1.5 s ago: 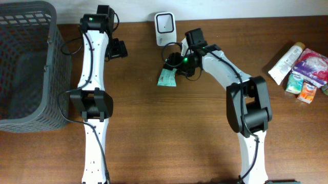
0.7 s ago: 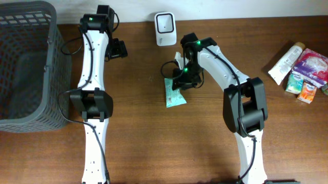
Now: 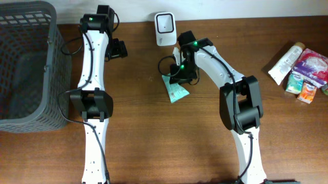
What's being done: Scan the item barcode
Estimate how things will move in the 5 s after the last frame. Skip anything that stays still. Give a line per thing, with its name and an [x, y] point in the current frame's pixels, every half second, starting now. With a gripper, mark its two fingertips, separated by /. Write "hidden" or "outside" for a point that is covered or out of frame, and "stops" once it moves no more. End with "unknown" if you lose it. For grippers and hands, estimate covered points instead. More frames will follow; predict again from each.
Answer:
teal wipes packet: [174, 87] [172, 81] [170, 76] [172, 77] [175, 79] [175, 79] [174, 80] [177, 80] [180, 79] [181, 82] [171, 46]
robot's right gripper: [171, 83]/[176, 83] [173, 61]/[180, 62] [171, 73]/[171, 73] [173, 76]/[173, 76] [180, 63]/[202, 60] [181, 72]/[193, 76] [174, 79]/[175, 79] [204, 67]/[204, 67] [166, 75]/[183, 68] [180, 83]/[185, 82] [167, 25]/[168, 25]

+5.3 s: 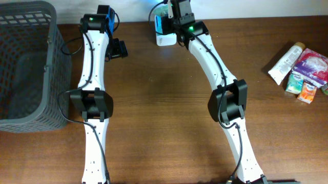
teal wipes packet: [162, 17] [252, 54] [291, 74] [286, 80] stops
robot's right gripper: [166, 19]/[166, 19] [276, 49]/[277, 49] [289, 59]/[304, 65] [294, 43]/[314, 51] [252, 104]/[287, 106] [252, 139]/[286, 141] [234, 114]/[262, 109] [234, 111]/[263, 106] [236, 111]/[262, 111] [232, 112]/[260, 110] [232, 112]/[260, 110]

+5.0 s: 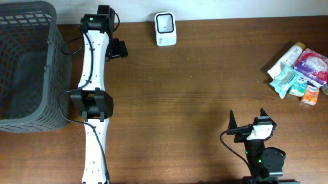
robot's left gripper: [99, 62]/[122, 57] [100, 64]/[123, 59] [110, 37]/[137, 38] [107, 21]/[137, 23] [118, 68]/[145, 73] [95, 103]/[123, 104] [85, 114]/[112, 113] [79, 118]/[106, 115] stops

